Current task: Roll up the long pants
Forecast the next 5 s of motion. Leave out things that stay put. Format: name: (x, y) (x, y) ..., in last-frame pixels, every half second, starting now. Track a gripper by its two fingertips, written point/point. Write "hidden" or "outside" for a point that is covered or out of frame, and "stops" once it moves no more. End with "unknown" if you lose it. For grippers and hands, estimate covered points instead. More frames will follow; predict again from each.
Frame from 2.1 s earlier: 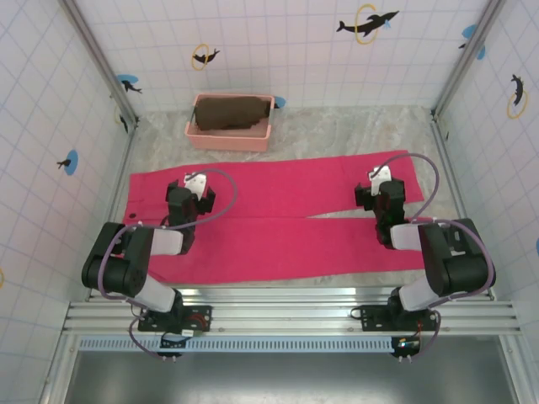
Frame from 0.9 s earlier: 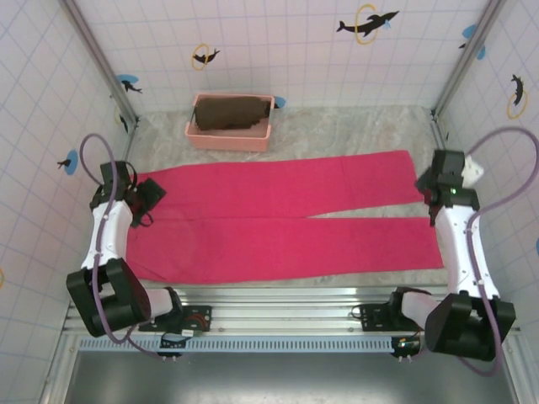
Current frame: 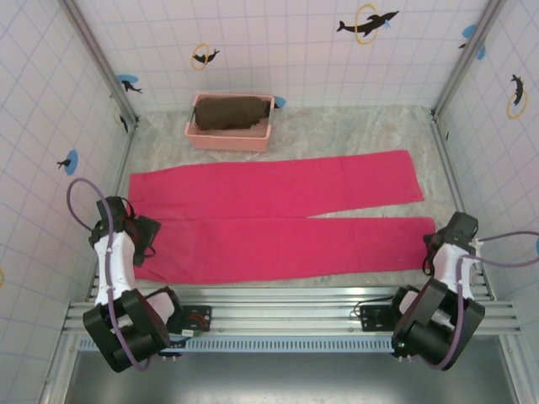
pink long pants: (269, 219) (269, 219) (269, 217) (269, 217) (269, 217) (269, 208) (273, 197) (270, 194) (270, 190) (270, 184) (270, 183)
robot's left gripper: (142, 255)/(154, 230) (141, 262)/(152, 237) (132, 274)/(139, 250) (132, 282)/(138, 263) (140, 286)/(142, 277) (124, 268)/(124, 267) (116, 223)/(116, 223) (123, 194)/(123, 193) (128, 185)/(128, 184) (129, 175)/(130, 174) (117, 169)/(132, 146)
robot's right gripper: (433, 244)/(437, 268) (434, 251)/(434, 252) (447, 232)/(447, 233) (447, 232)/(447, 234) (448, 230)/(448, 232) (449, 218)/(450, 219) (444, 171)/(445, 173) (434, 167)/(435, 168) (426, 159)/(427, 160) (418, 140)/(423, 145) (418, 118)/(434, 135)

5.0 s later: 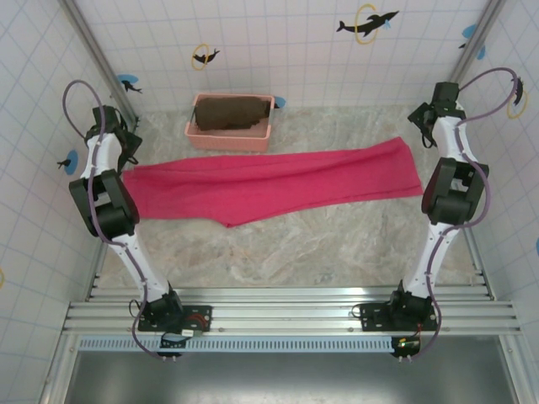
robot's left gripper: (117, 169)/(132, 146) (123, 190)/(140, 168) (126, 201)/(145, 181) (126, 201)/(145, 181) (126, 202)/(145, 182) (124, 197)/(143, 177) stops
robot's right gripper: (418, 118)/(434, 135) (401, 156)/(416, 170) (404, 173)/(417, 184) (411, 181)/(413, 183) (411, 179)/(418, 186) (415, 181)/(421, 187) (414, 179)/(417, 181) (414, 179)/(419, 183) (417, 180)/(418, 180) (418, 181)/(419, 182) (440, 183)/(441, 183)

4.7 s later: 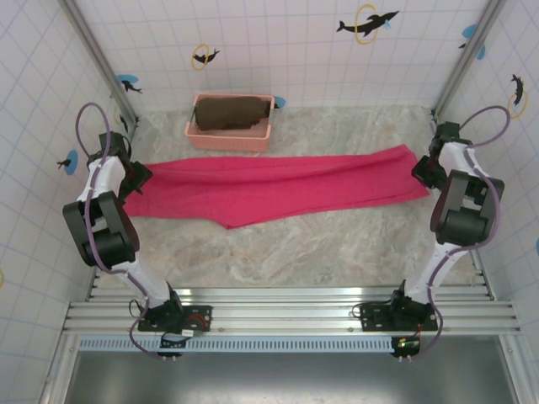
pink long pants: (273, 186) (281, 188) (287, 189) stops
robot's left gripper: (124, 200)/(143, 180) (121, 193)/(141, 174) (129, 192)/(149, 174) (131, 193)/(152, 175) (131, 196)/(152, 178) (129, 195)/(151, 177) (127, 189)/(149, 172) (128, 192)/(151, 175) (131, 196)/(154, 179) stops
robot's right gripper: (424, 183)/(424, 184) (441, 192)/(443, 193) (401, 157)/(421, 169) (299, 158)/(324, 166) (260, 179)/(286, 183) (258, 189)/(283, 193) (256, 160)/(279, 165) (321, 157)/(347, 161) (389, 183)/(419, 182) (408, 188)/(438, 188) (420, 189)/(449, 194)

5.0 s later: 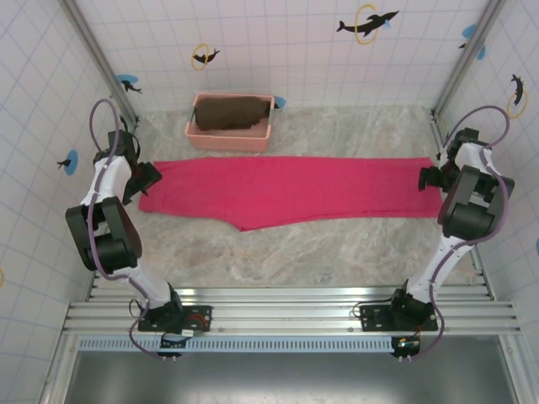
pink long pants: (288, 189) (288, 189) (290, 188) (292, 188) (310, 194) (288, 188) (271, 186) (262, 186) (257, 186) stops
robot's left gripper: (131, 199)/(154, 182) (126, 194)/(149, 177) (123, 194)/(146, 177) (120, 197)/(145, 180) (123, 205)/(149, 188) (136, 209)/(163, 194) (145, 202)/(171, 188) (146, 205)/(171, 191) (145, 208)/(171, 193) (145, 213)/(171, 198) (145, 217)/(171, 202)
robot's right gripper: (420, 189)/(449, 194) (419, 188)/(442, 192) (421, 186)/(422, 186) (428, 178)/(429, 178) (458, 171)/(460, 171) (349, 136)/(350, 135) (275, 153)/(276, 153) (240, 163)/(241, 162) (231, 149)/(232, 148) (224, 146)/(225, 145) (217, 162)/(218, 161)

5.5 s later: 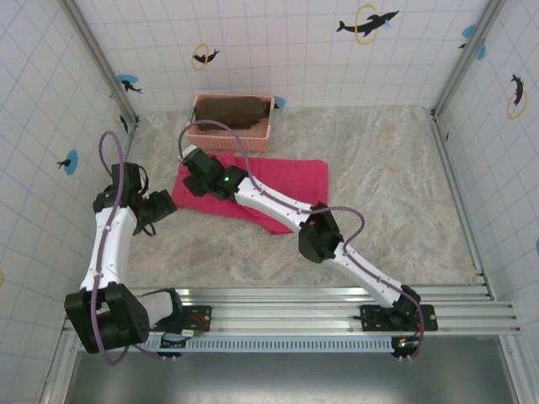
pink long pants: (254, 191) (254, 191) (254, 191) (254, 191) (254, 191) (254, 191) (254, 191) (254, 191) (256, 193) (264, 202) (252, 219)
robot's left gripper: (145, 222)/(171, 206) (147, 225)/(172, 208) (146, 225)/(171, 208) (144, 223)/(170, 207) (146, 226)/(171, 210) (147, 227)/(172, 211) (164, 210)/(185, 190) (185, 208)/(201, 187) (187, 207)/(203, 187) (193, 193)/(209, 174) (202, 179)/(218, 161)
robot's right gripper: (191, 179)/(209, 165) (185, 167)/(206, 149) (266, 140)/(266, 140) (253, 172)/(253, 172) (218, 208)/(218, 208) (220, 210)/(222, 208) (296, 167)/(324, 162) (303, 160)/(329, 159) (313, 164)/(323, 164) (330, 183)/(332, 183) (300, 247)/(301, 246)

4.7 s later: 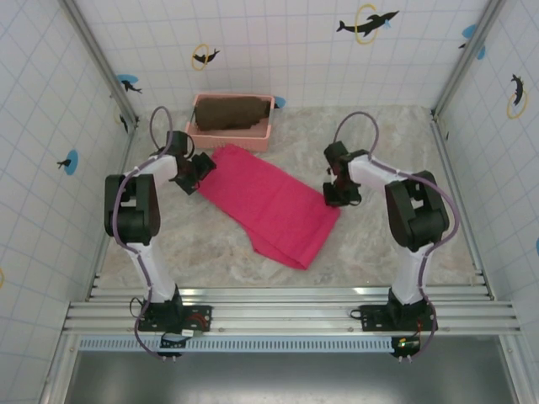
pink long pants: (268, 206) (241, 227) (241, 229) (242, 231) (251, 227) (275, 216) (299, 202) stops
pink plastic basket: (230, 124) (232, 123) (232, 123) (232, 123) (233, 122) (236, 121) (235, 122) (235, 122) (235, 122) (214, 124) (209, 125)
brown rolled garment: (231, 113) (231, 113) (231, 113) (231, 113) (231, 113) (232, 113) (232, 113) (232, 113) (232, 113) (215, 115) (211, 116)
robot's left gripper: (199, 186)/(215, 168) (203, 174)/(219, 157) (198, 164)/(217, 150) (185, 182)/(207, 169) (177, 188)/(201, 174) (174, 194)/(199, 180) (174, 195)/(199, 181) (175, 200)/(200, 186) (174, 202)/(199, 188) (173, 206)/(198, 192) (186, 215)/(209, 200)
robot's right gripper: (333, 205)/(334, 205) (289, 260)/(291, 259) (287, 251)/(302, 244) (244, 179)/(267, 170) (231, 191)/(252, 182) (282, 178)/(307, 173) (303, 161)/(327, 157) (286, 135)/(312, 133) (264, 122)/(285, 127) (238, 122)/(250, 132) (266, 130)/(292, 129)

